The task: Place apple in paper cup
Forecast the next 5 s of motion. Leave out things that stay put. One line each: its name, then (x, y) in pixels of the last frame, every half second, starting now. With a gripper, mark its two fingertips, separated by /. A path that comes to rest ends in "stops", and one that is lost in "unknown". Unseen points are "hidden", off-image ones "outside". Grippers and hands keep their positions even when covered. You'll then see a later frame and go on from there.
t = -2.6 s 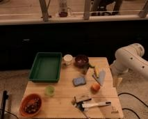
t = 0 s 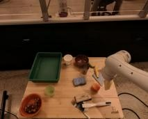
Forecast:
red apple: (95, 88) (95, 88) (95, 88) (95, 88) (95, 88) (95, 88) (95, 88) (94, 86) (94, 84) (93, 82) (92, 80)
robot's right gripper: (107, 89)/(99, 73) (105, 90)/(97, 74) (103, 89)/(95, 74) (100, 89)/(93, 73) (101, 90)/(95, 74) (105, 97)/(99, 81) (102, 94)/(95, 79) (100, 95)/(93, 80) (99, 95)/(92, 81) (98, 95)/(91, 81) (96, 88)/(93, 82)

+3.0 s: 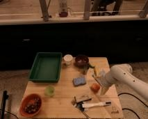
red apple: (95, 88) (94, 86) (94, 84) (93, 82) (92, 80) (91, 78) (90, 75) (88, 70) (87, 69) (86, 68) (85, 67)
robot's right gripper: (102, 94)/(95, 79) (100, 95)/(93, 80) (99, 95)/(92, 81) (98, 95)/(91, 81) (96, 88)/(93, 82) (93, 79)/(92, 78) (90, 75)/(90, 74) (89, 70)/(89, 69) (87, 67)/(87, 66) (86, 67)/(86, 66) (85, 65)/(85, 65)

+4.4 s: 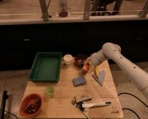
red apple: (86, 68) (85, 67) (84, 66) (82, 65) (81, 64) (80, 63) (79, 62) (78, 61) (76, 60) (75, 59) (74, 58)
robot's right gripper: (86, 67)/(86, 66) (85, 66)/(85, 65) (85, 63)/(85, 63) (84, 61)/(84, 60) (82, 60)/(82, 59) (80, 59)/(80, 58) (79, 58)/(78, 57) (77, 57)/(77, 56) (76, 56)/(76, 56) (75, 57)/(74, 56) (74, 57)/(73, 56)

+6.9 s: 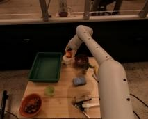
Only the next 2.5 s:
red apple: (69, 54) (69, 54) (68, 54) (68, 56) (68, 57) (68, 58)
robot's right gripper: (68, 54)/(67, 53) (68, 54)/(67, 53) (70, 56)/(64, 50) (72, 57)/(63, 47) stops

